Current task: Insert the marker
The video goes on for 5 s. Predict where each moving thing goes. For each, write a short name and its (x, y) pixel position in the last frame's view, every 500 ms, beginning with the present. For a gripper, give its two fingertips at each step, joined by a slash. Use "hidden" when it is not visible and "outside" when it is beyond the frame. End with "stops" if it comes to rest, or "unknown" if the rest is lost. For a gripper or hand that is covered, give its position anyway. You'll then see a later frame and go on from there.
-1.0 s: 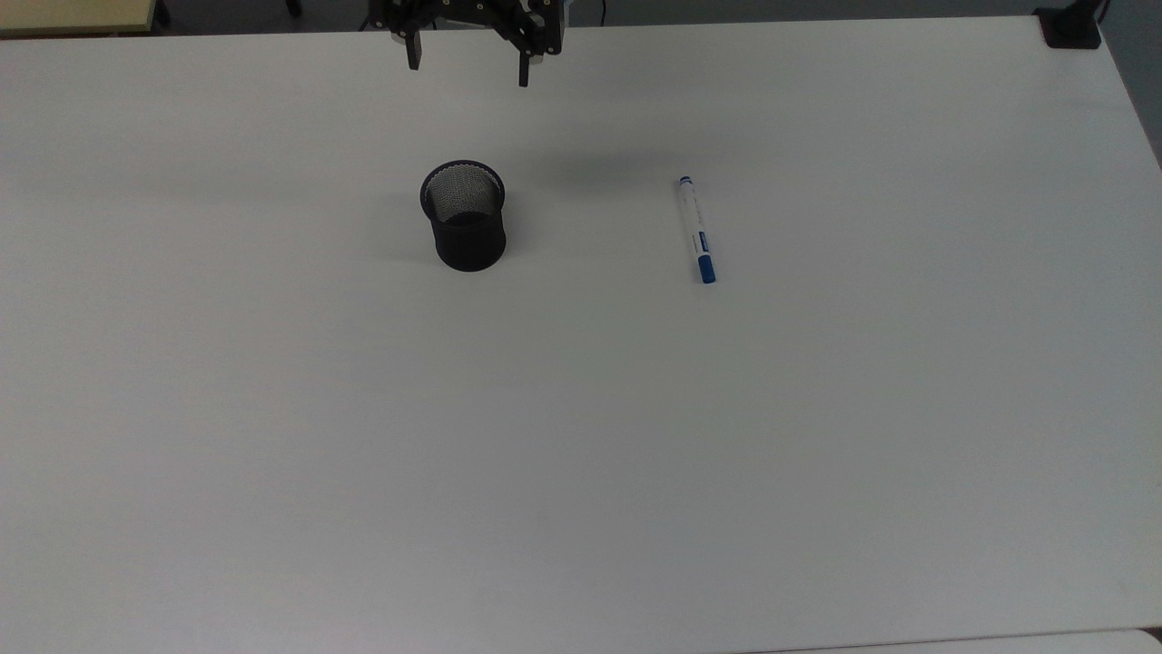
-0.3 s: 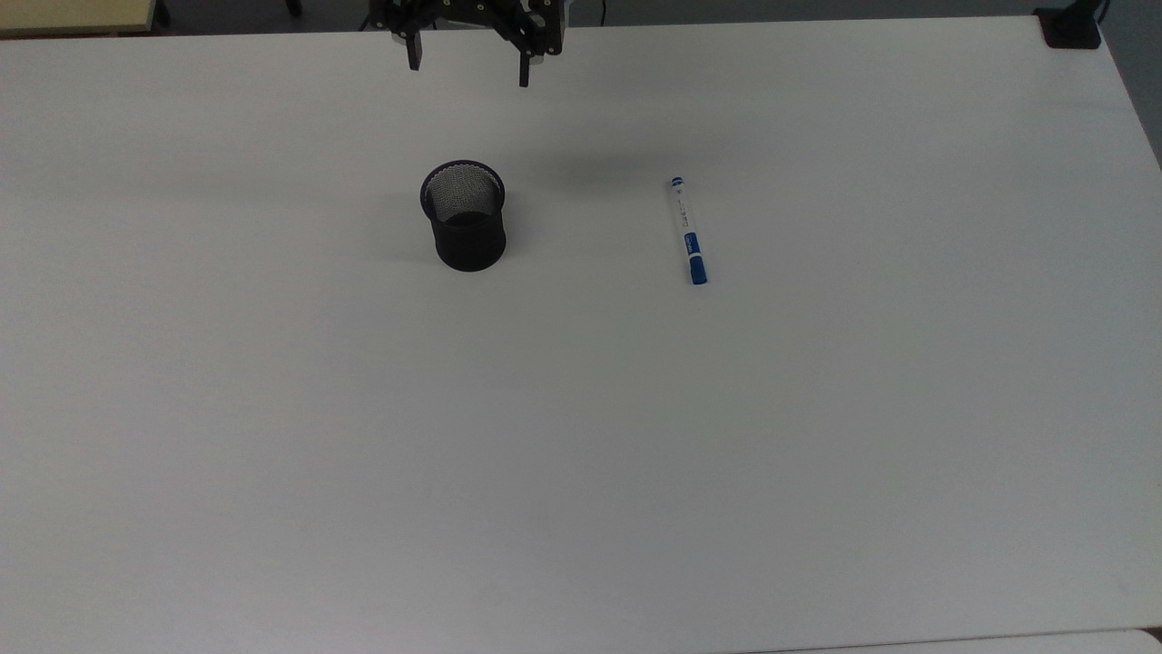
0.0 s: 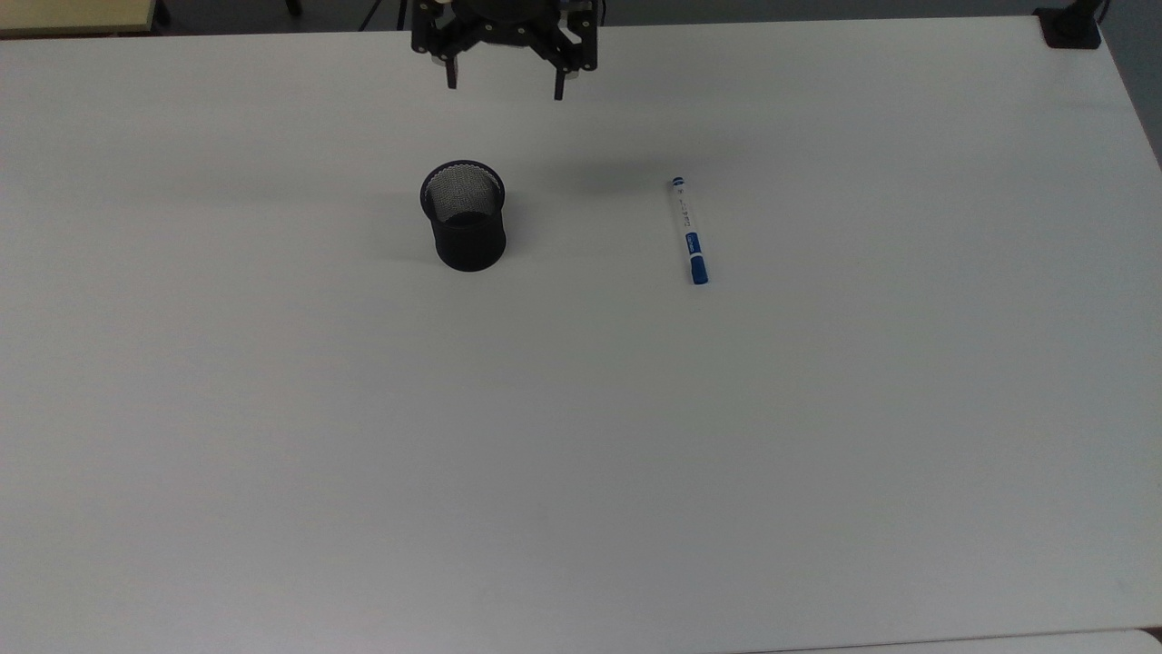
blue and white marker: (690, 231) (690, 231) (690, 231) (690, 231) (690, 231) (691, 232) (666, 234) (572, 222) (468, 205) (448, 218) (454, 221)
gripper: (453, 76)/(553, 91) (523, 129)/(614, 128) (612, 195)/(693, 188) (654, 239)/(724, 235) (678, 257)/(719, 254) (690, 261)/(706, 260) (680, 270)/(695, 269) (555, 252)/(571, 254) (443, 227)/(460, 231) (428, 234)/(444, 238) (418, 225)/(454, 233)

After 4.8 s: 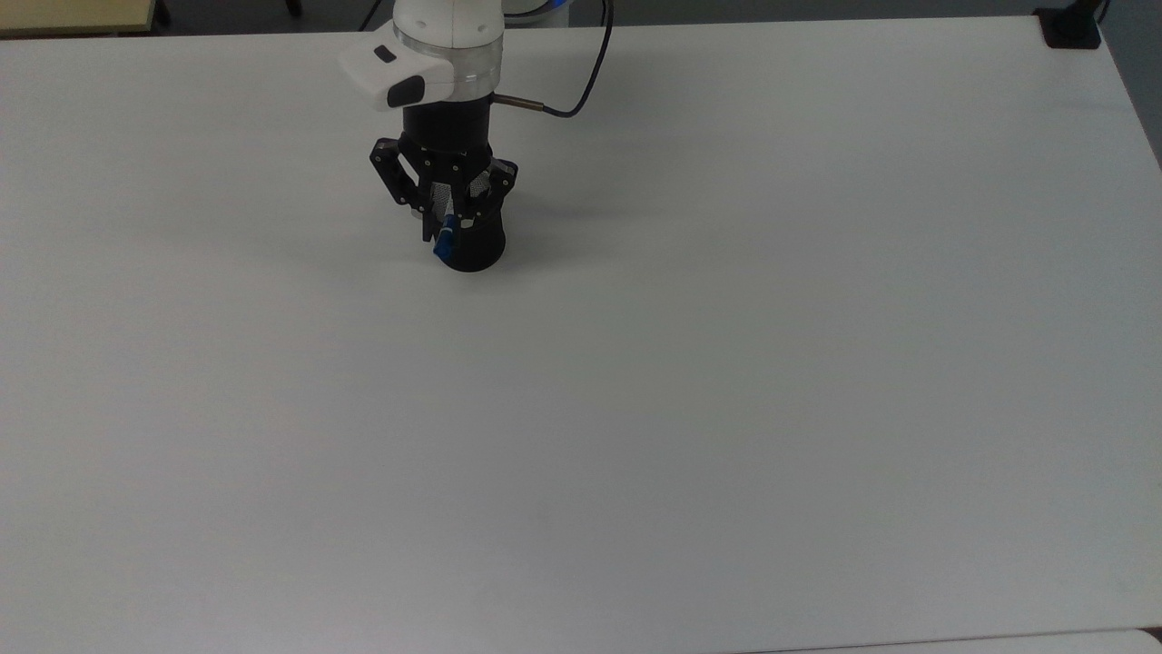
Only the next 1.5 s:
gripper: (425, 230)/(449, 236) (401, 209)/(474, 226) (454, 164)/(549, 183) (464, 85)/(565, 94)

